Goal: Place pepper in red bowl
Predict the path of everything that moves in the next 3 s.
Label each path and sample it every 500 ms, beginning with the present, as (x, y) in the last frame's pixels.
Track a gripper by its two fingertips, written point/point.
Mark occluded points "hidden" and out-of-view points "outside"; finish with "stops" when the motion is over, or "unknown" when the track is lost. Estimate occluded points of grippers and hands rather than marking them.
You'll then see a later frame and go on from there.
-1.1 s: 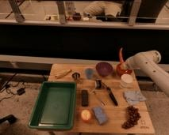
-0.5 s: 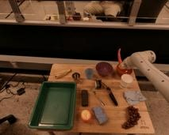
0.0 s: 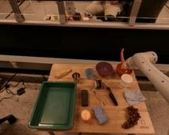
red chili pepper: (123, 60) (124, 62) (124, 63) (125, 63) (124, 63) (123, 66) (124, 70)
robot's right gripper: (123, 64)/(127, 62) (126, 65)/(129, 63) (125, 67)/(128, 65) (125, 67)/(129, 64) (122, 69)/(132, 62) (121, 69)/(134, 61) (121, 69)/(134, 61)

